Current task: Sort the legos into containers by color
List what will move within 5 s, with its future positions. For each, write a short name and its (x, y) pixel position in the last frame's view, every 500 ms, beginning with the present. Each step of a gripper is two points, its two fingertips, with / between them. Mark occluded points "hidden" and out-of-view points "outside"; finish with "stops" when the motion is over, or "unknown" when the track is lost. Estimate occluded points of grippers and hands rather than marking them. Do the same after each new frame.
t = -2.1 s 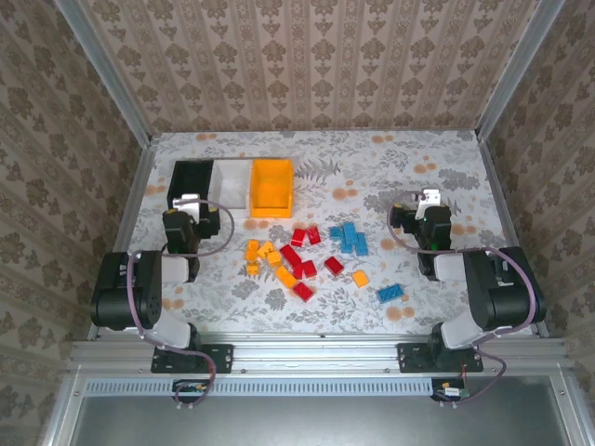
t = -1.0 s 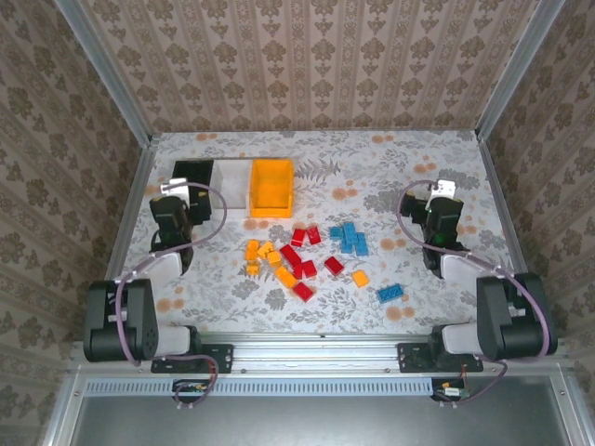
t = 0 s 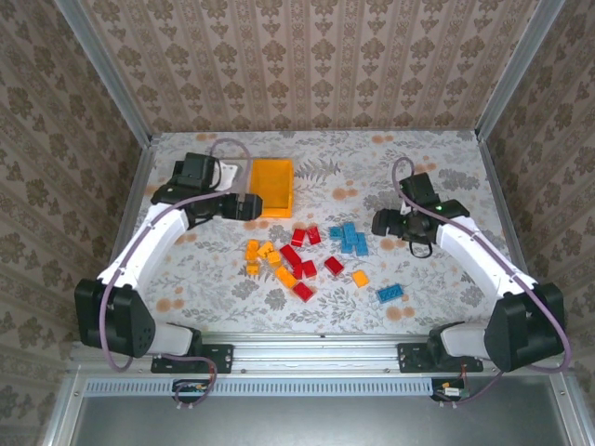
black bin: (191, 189) (191, 189) (191, 189) (191, 189) (191, 189) (191, 189) (191, 189) (191, 189) (191, 189) (196, 190) (229, 192)
white bin: (231, 188) (231, 188) (231, 188) (231, 188) (231, 188) (231, 188) (231, 188) (231, 188) (231, 188) (236, 188) (270, 188)
orange bin: (271, 188) (271, 188) (271, 188) (271, 188) (271, 188) (271, 188) (271, 188) (271, 188) (271, 188) (277, 187) (311, 184)
long blue brick: (390, 294) (390, 294) (390, 294) (389, 294) (387, 295) (386, 295) (385, 297) (368, 274) (298, 197) (285, 186) (319, 180)
robot's left gripper: (228, 203)/(258, 207) (233, 218)/(261, 224) (229, 216)/(258, 221) (228, 216)/(257, 221) (227, 216)/(256, 221) (227, 216)/(256, 221) (227, 216)/(256, 221) (226, 216)/(256, 221) (196, 210)/(228, 207) stops
robot's right gripper: (380, 226)/(409, 232) (372, 268)/(407, 270) (380, 286)/(414, 291) (376, 289)/(404, 293) (379, 289)/(399, 292) (377, 286)/(403, 291) (381, 291)/(395, 295) (372, 269)/(383, 271) (285, 182)/(294, 183) (276, 176)/(284, 175) (313, 171)/(322, 170)

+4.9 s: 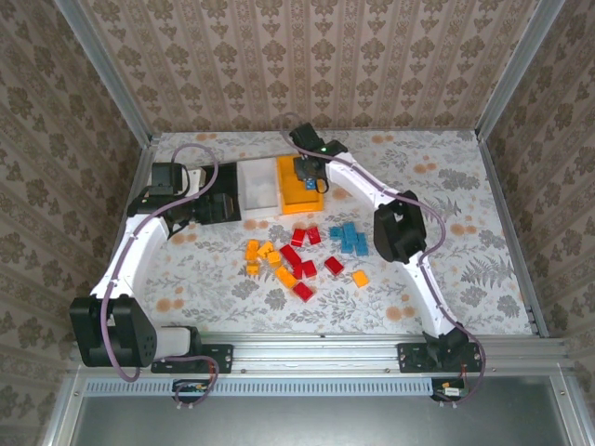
black bin: (218, 193) (270, 187) (283, 185) stops
white bin: (259, 189) (311, 184) (324, 183) stops
orange bin: (300, 184) (351, 182) (365, 183) stops
long blue brick: (310, 180) (359, 179) (370, 187) (375, 190) (375, 190) hidden hidden hidden hidden (375, 190) (375, 190)
long blue brick: (350, 233) (350, 233) (350, 233) (350, 233) (351, 234) (352, 233) (352, 232) (358, 208) (364, 184) (369, 160) (365, 186)
long blue brick: (361, 244) (361, 244) (361, 244) (361, 244) (361, 244) (367, 243) (378, 241) stops
robot's left gripper: (195, 210)/(226, 207) (195, 210)/(226, 207) (197, 211)/(228, 207) (225, 213)/(252, 212) (254, 222)/(277, 226) stops
robot's right gripper: (305, 171)/(314, 170) (354, 170)/(366, 170) (353, 161)/(374, 163) (352, 240)/(374, 238) (343, 241)/(363, 239) (346, 234)/(359, 233) (348, 230)/(357, 230) (357, 200)/(366, 201) (367, 155)/(379, 156) (365, 158)/(374, 159) (358, 183)/(371, 184)

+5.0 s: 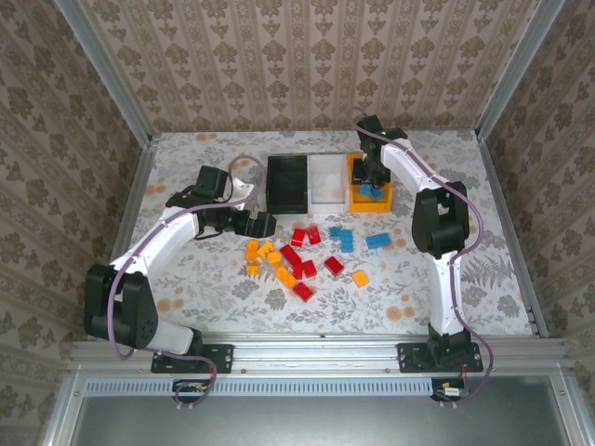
small orange brick: (360, 278) (360, 278) (360, 278) (360, 278) (360, 269) (344, 226) (329, 183) (325, 191) (322, 197) stops
robot's left gripper: (250, 224)/(275, 229) (250, 225)/(275, 229) (251, 225)/(275, 229) (251, 225)/(276, 230) (251, 225)/(276, 230) (243, 211)/(269, 224) (266, 215)/(285, 237) (271, 223)/(288, 245) (271, 223)/(288, 245) (261, 216)/(283, 237) (207, 202)/(240, 211)
robot's right gripper: (358, 183)/(370, 184) (359, 188)/(377, 189) (353, 254)/(378, 251) (350, 276)/(369, 271) (357, 279)/(366, 276) (340, 234)/(349, 232) (324, 181)/(332, 180) (317, 189)/(331, 189) (315, 187)/(332, 186) (315, 233)/(334, 229) (287, 276)/(303, 268)

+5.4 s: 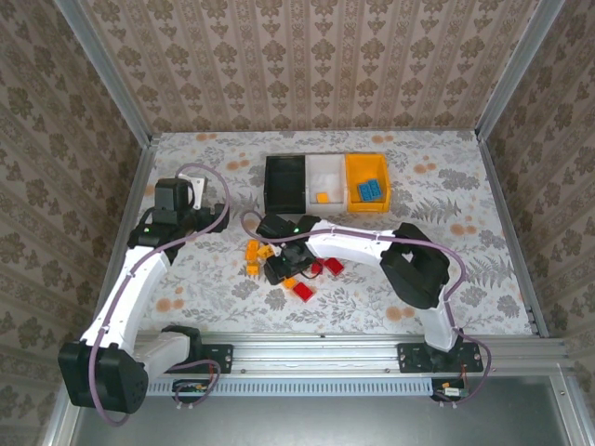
long orange brick: (285, 277) (285, 277) (292, 246) (317, 188) (320, 185) stops
robot's left gripper: (186, 206)/(221, 210) (185, 207)/(220, 209) (192, 206)/(226, 209) (230, 210)/(258, 218) (253, 216)/(276, 228) (242, 220)/(266, 227) (243, 257)/(263, 260) (249, 268)/(264, 269) (242, 268)/(261, 269) (249, 268)/(262, 269) (257, 255)/(266, 256)
robot's right gripper: (275, 277)/(290, 270) (279, 277)/(287, 272) (287, 237)/(294, 234) (312, 184)/(319, 184) (311, 183)/(326, 182) (310, 199)/(327, 197) (311, 237)/(327, 235) (319, 241)/(336, 239) (321, 242)/(338, 240) (321, 241)/(338, 240) (338, 230)/(355, 230)

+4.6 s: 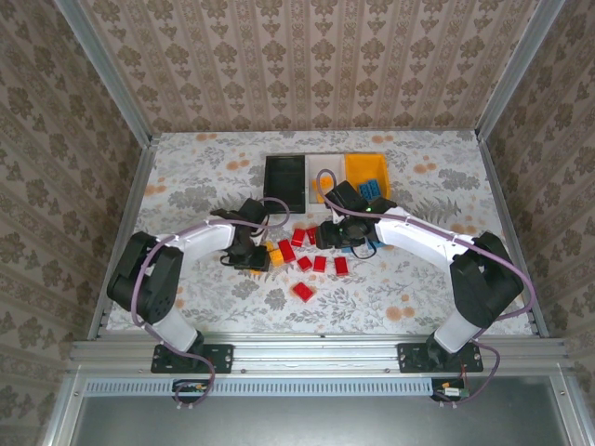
long blue brick: (378, 241) (378, 241) hidden hidden hidden hidden (378, 241) (378, 241) (378, 242) (378, 234) (378, 220)
small orange brick: (255, 269) hidden hidden hidden (336, 197) stops
robot's left gripper: (252, 268)/(262, 269) (264, 237)/(273, 237) (318, 176)/(326, 177) (318, 163)/(336, 168) (286, 185)/(309, 191) (247, 237)/(274, 242) (234, 243)/(263, 246) (230, 242)/(261, 245) (226, 241)/(258, 243) stops
robot's right gripper: (321, 241)/(338, 240) (347, 228)/(364, 230) (362, 241)/(379, 243) (367, 250)/(385, 252) (372, 245)/(399, 249) (365, 238)/(391, 239) (366, 233)/(390, 233) (367, 237)/(389, 236) (365, 237)/(388, 237) (363, 247)/(386, 247) (368, 241)/(388, 243)

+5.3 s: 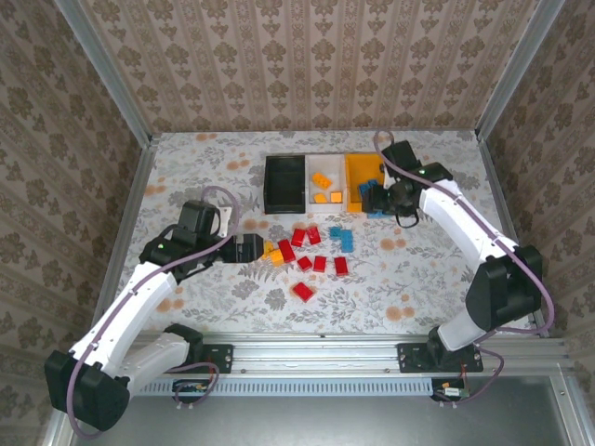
long blue brick: (378, 212) (371, 192) (368, 182) (364, 177) hidden hidden (361, 177) (361, 177) hidden hidden (361, 177)
red brick: (341, 266) (341, 266) (341, 266) (341, 266) (341, 266) (341, 266) (342, 266) (342, 267) (304, 214) (282, 186) (284, 190)
robot's left gripper: (230, 246)/(260, 246) (236, 249)/(264, 246) (235, 250)/(263, 243) (237, 250)/(263, 243) (237, 248)/(263, 241) (242, 249)/(268, 245) (239, 250)/(266, 246) (239, 253)/(266, 250) (238, 252)/(265, 248) (233, 255)/(259, 249) (231, 256)/(257, 249)
robot's right gripper: (369, 208)/(389, 210) (362, 181)/(382, 182) (361, 179)/(380, 180) (351, 167)/(373, 169) (350, 174)/(376, 176) (335, 262)/(358, 258) (332, 265)/(351, 262) (336, 264)/(347, 263) (302, 207)/(313, 207) (271, 180)/(280, 180) (277, 180)/(293, 181)

